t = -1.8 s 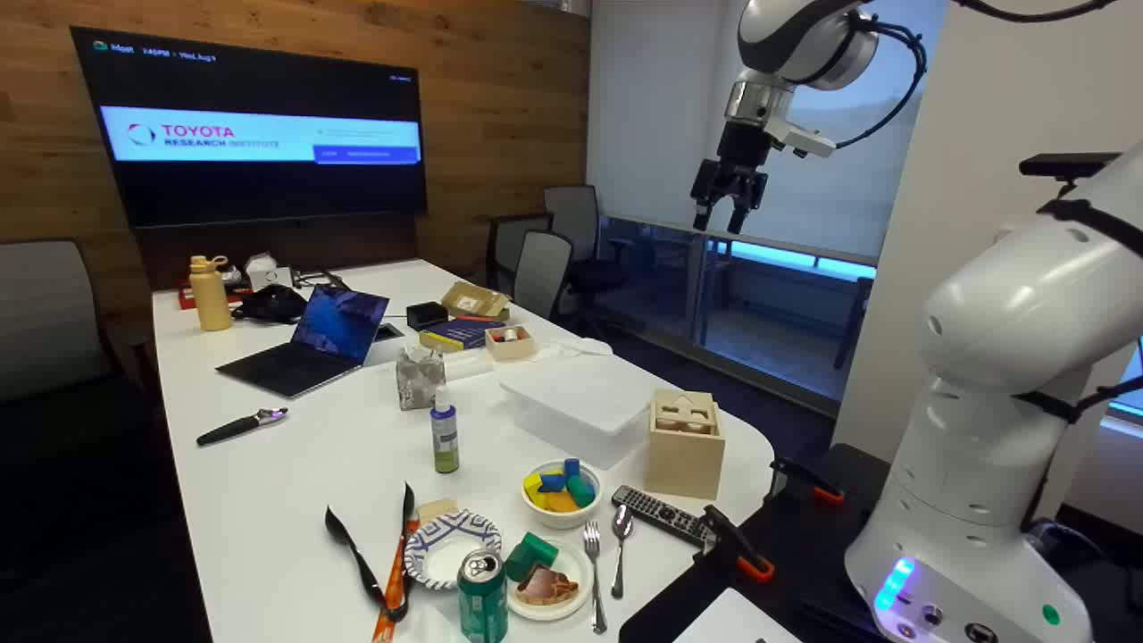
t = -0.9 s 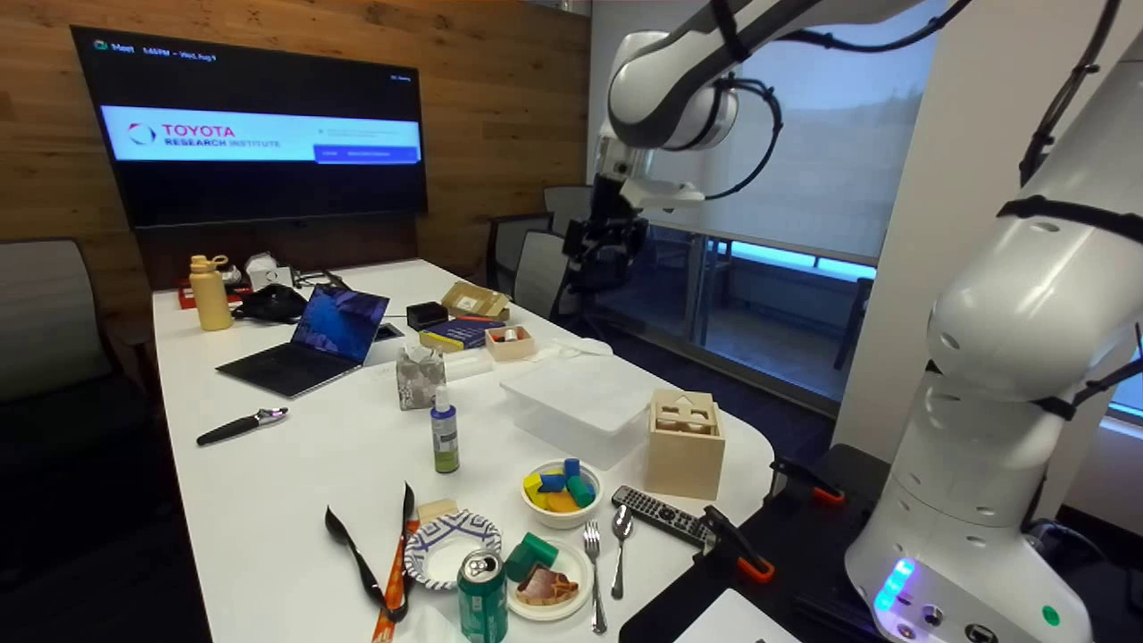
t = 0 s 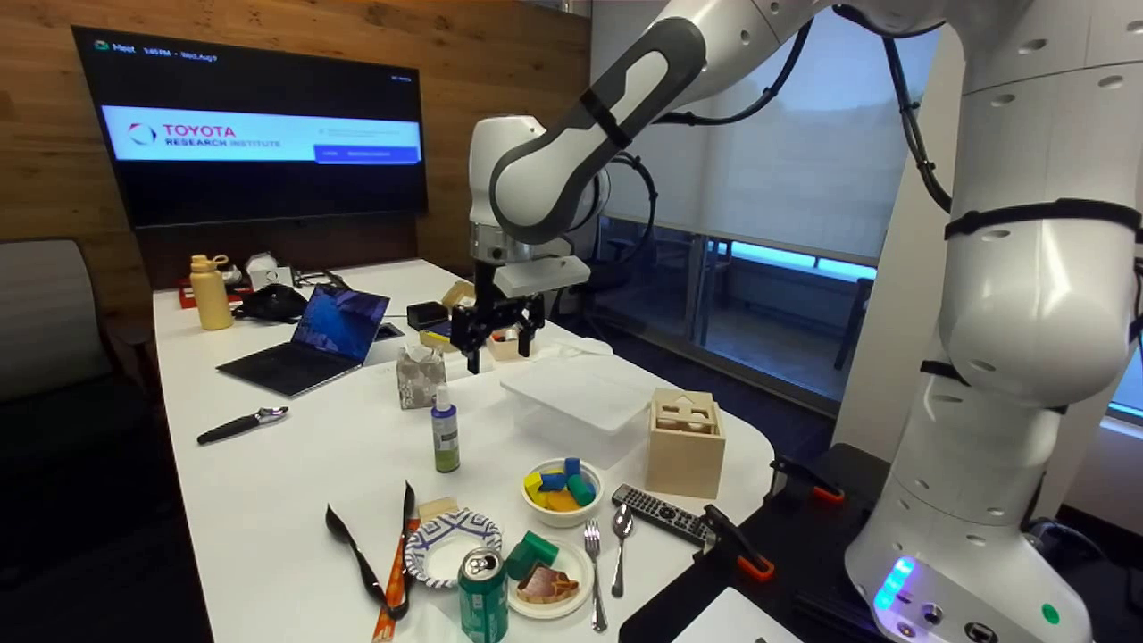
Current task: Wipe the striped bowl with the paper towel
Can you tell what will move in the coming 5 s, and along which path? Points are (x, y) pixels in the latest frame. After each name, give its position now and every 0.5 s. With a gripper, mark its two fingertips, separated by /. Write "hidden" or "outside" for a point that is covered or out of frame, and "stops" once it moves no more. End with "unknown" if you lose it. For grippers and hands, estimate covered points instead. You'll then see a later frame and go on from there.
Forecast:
white paper towel: (430, 629) (430, 629) (430, 629) (430, 629) (430, 629) (430, 629) (430, 629) (430, 629) (430, 632) (422, 634) (404, 601)
gripper: (520, 355)/(474, 371) (487, 434)/(436, 463) (453, 509)/(388, 549) (437, 549)/(373, 585) (426, 598)/(358, 630) (430, 607)/(361, 639) (443, 609)/outside (442, 618)/outside (427, 641)/outside outside (386, 588)/(385, 589)

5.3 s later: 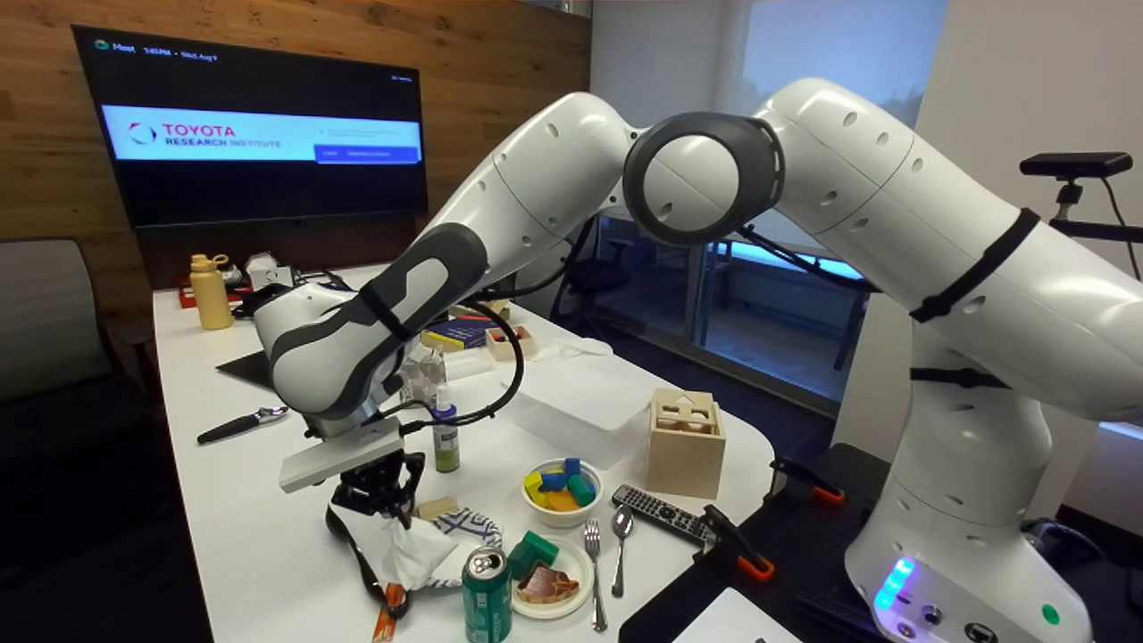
white paper towel: (397, 547) (455, 530) (461, 539) (459, 547) (449, 548) stops
gripper: (404, 526)/(402, 527) (449, 500)/(448, 500) (468, 515)/(467, 515) (458, 527)/(457, 527) (433, 532)/(432, 532) (420, 529)/(420, 529) (443, 527)/(442, 527) (465, 521)/(464, 521) (452, 523)/(451, 524) (422, 526)/(421, 527) (442, 528)/(441, 528)

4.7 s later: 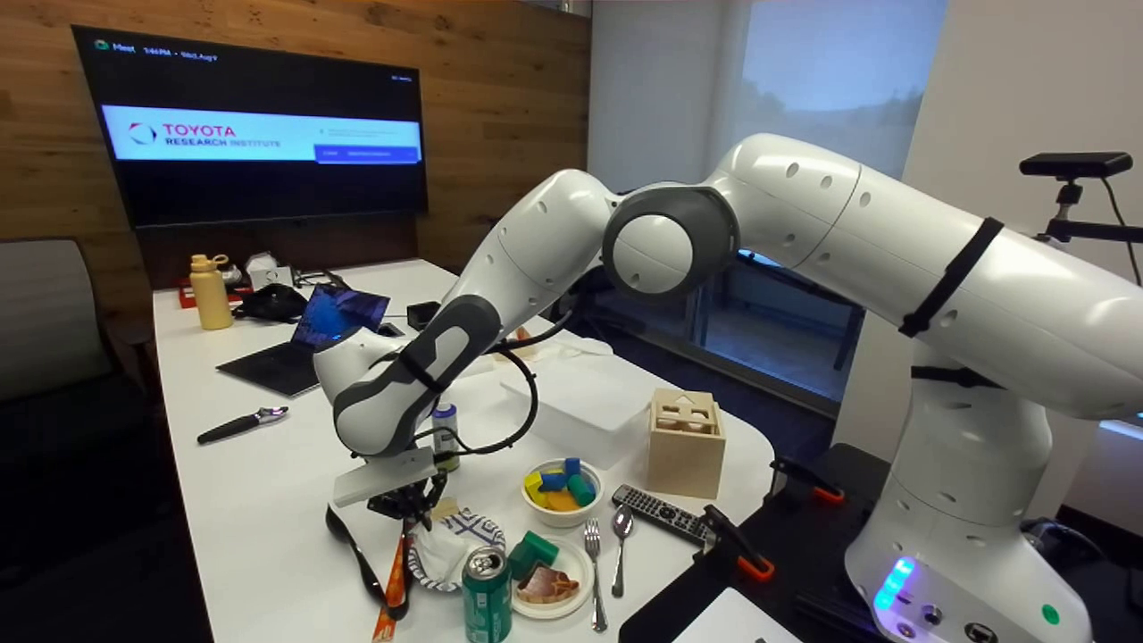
white paper towel: (439, 550) (458, 543) (468, 541) (459, 555) (453, 553) (450, 551) (450, 548) (450, 538) (422, 545) (389, 585) (394, 614)
gripper: (426, 527)/(425, 527) (456, 523)/(455, 523) (470, 520)/(469, 520) (472, 534)/(471, 535) (464, 524)/(463, 524) (440, 525)/(439, 525) (455, 524)/(454, 524) (472, 514)/(471, 514) (418, 507)/(417, 508) (372, 565)/(370, 566) (397, 580)/(377, 591)

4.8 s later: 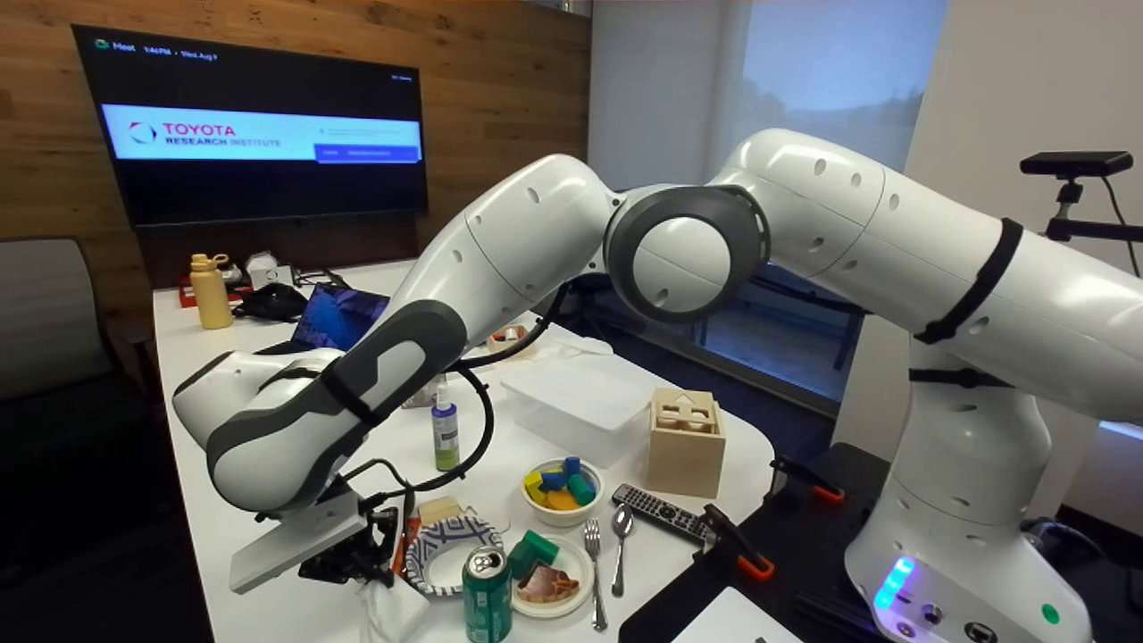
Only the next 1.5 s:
gripper: (387, 582)/(381, 586) (395, 570)/(354, 592) (372, 532)/(308, 566) (371, 482)/(300, 515)

